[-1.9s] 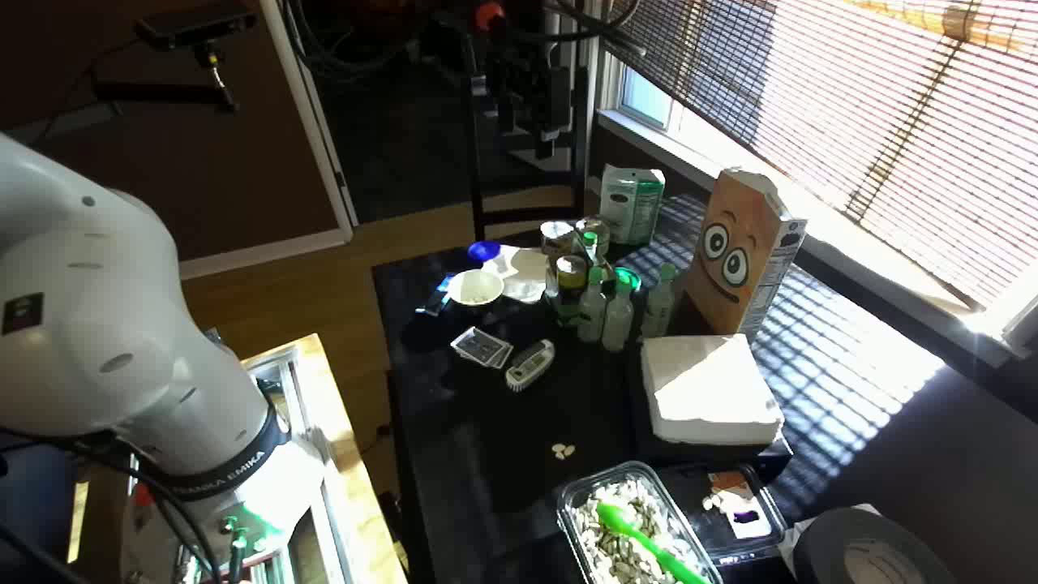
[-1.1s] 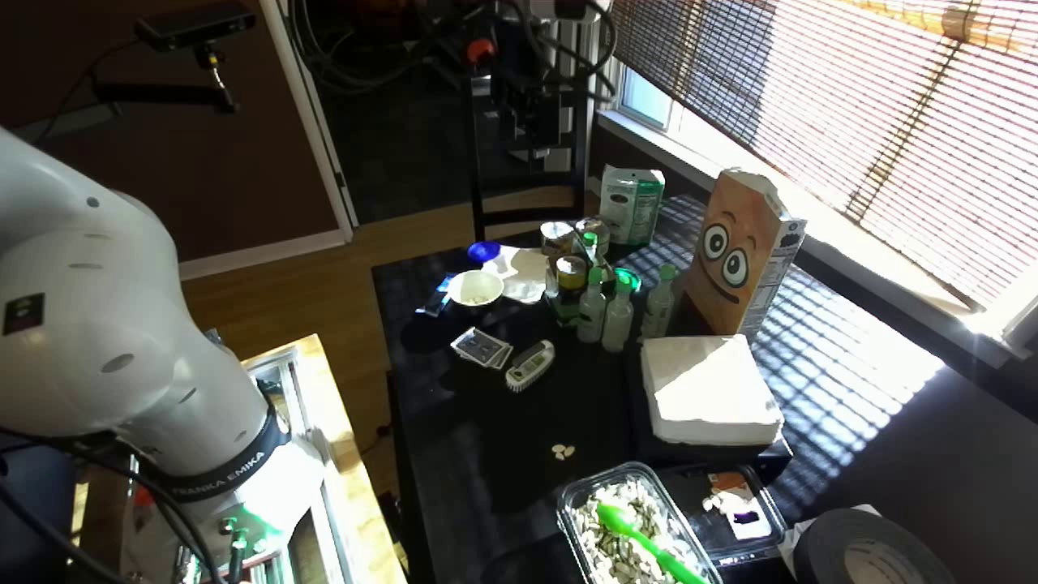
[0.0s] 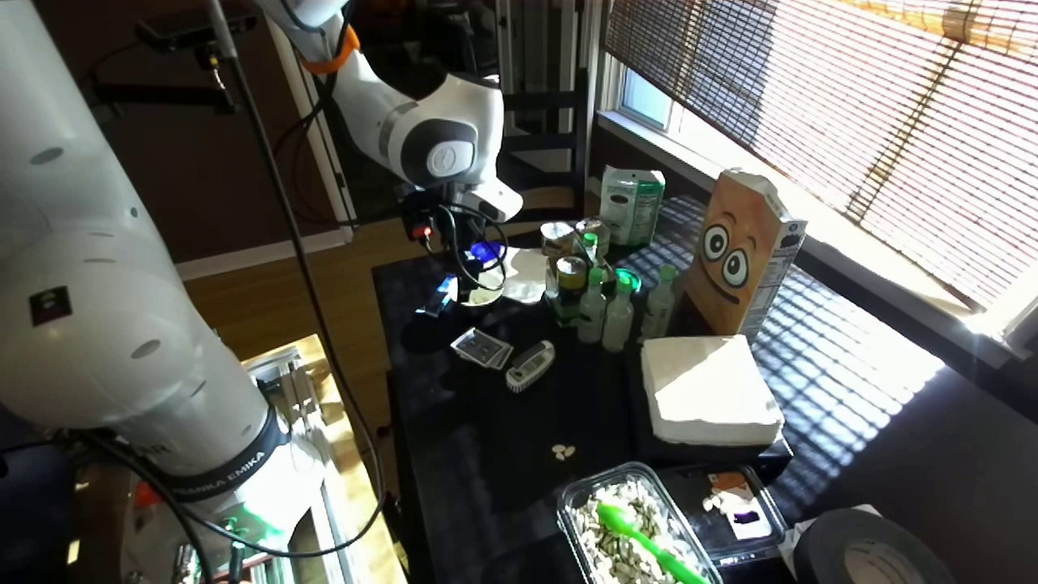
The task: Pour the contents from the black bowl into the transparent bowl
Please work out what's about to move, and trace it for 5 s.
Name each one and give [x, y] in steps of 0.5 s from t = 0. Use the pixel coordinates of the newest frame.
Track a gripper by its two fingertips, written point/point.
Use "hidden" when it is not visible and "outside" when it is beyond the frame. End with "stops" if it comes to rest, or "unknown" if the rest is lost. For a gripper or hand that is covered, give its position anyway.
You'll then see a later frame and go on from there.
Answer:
black bowl with white interior: [475, 292] [475, 292] [475, 292] [478, 290] [482, 287] [490, 286] [517, 299] [573, 334] [623, 363] [647, 378] [647, 388]
gripper: [463, 300]/[451, 272] [489, 301]/[475, 272] [492, 317]/[482, 297] [492, 304]/[490, 301] [491, 298]/[489, 296] [486, 297]/[485, 294] [505, 308]/[504, 305] [564, 359]/[565, 355] [602, 390]/[605, 386] [625, 404]/[629, 400] [607, 391]/[611, 387]

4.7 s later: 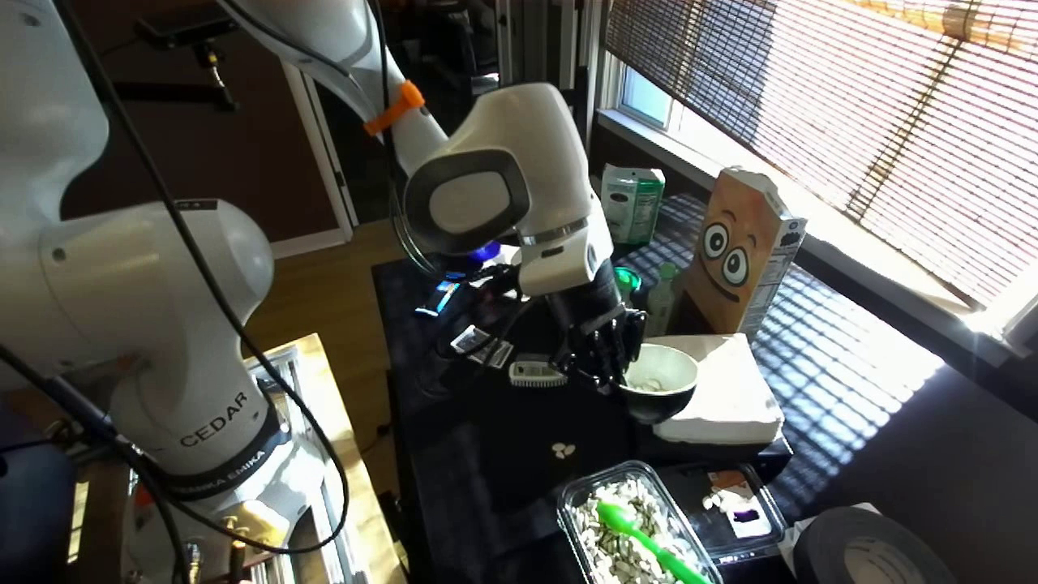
black bowl with white interior: [655, 383] [643, 390] [631, 398] [629, 397] [631, 396] [631, 396] [631, 396] [628, 398] [621, 412] [627, 436] [631, 445]
gripper: [618, 402]/[622, 399] [599, 404]/[603, 401] [591, 418]/[596, 415] [594, 406]/[599, 404] [595, 407]/[599, 405] [595, 407]/[599, 405] [595, 407]/[599, 405] [592, 407]/[596, 405] [580, 420]/[585, 418] [574, 445]/[581, 444] [556, 453]/[562, 452]

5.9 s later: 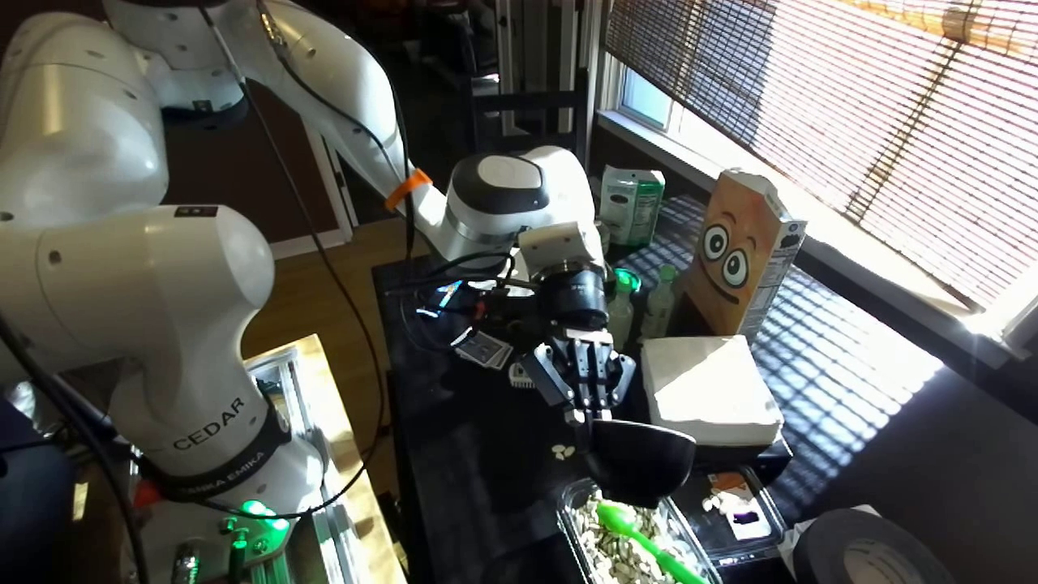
black bowl with white interior: [639, 461] [674, 497] [703, 524] [715, 527] [711, 514] [697, 498] [692, 500] [685, 538] [677, 534] [633, 479] [618, 422]
gripper: [593, 445]/[599, 445] [625, 485]/[631, 486] [673, 501]/[677, 502] [691, 496]/[695, 499] [700, 476]/[702, 480] [692, 449]/[694, 455] [691, 448]/[692, 455] [694, 502]/[694, 506] [683, 517]/[683, 520] [616, 467]/[618, 468] [594, 428]/[597, 428]

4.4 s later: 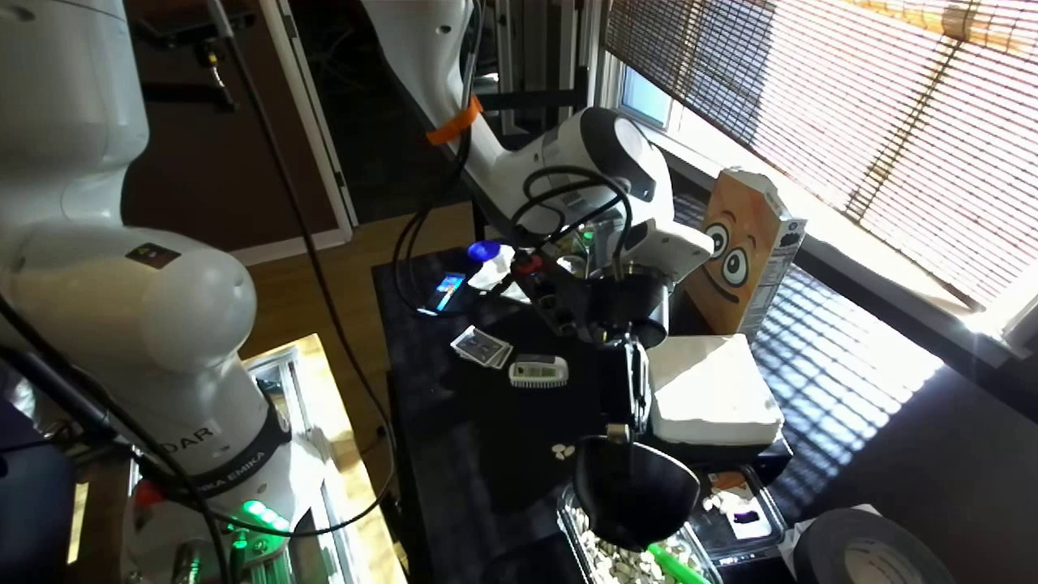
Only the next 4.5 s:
black bowl with white interior: [636, 490] [621, 434] [607, 377] [577, 330] [543, 321] [519, 287] [495, 292] [502, 295] stops
gripper: [627, 473]/[628, 475] [594, 436]/[597, 436] [597, 387]/[599, 385] [568, 339]/[569, 337] [551, 337]/[551, 335] [524, 298]/[523, 295] [476, 294]/[474, 292] [496, 303]/[495, 300] [505, 302]/[503, 300] [509, 308]/[507, 306]

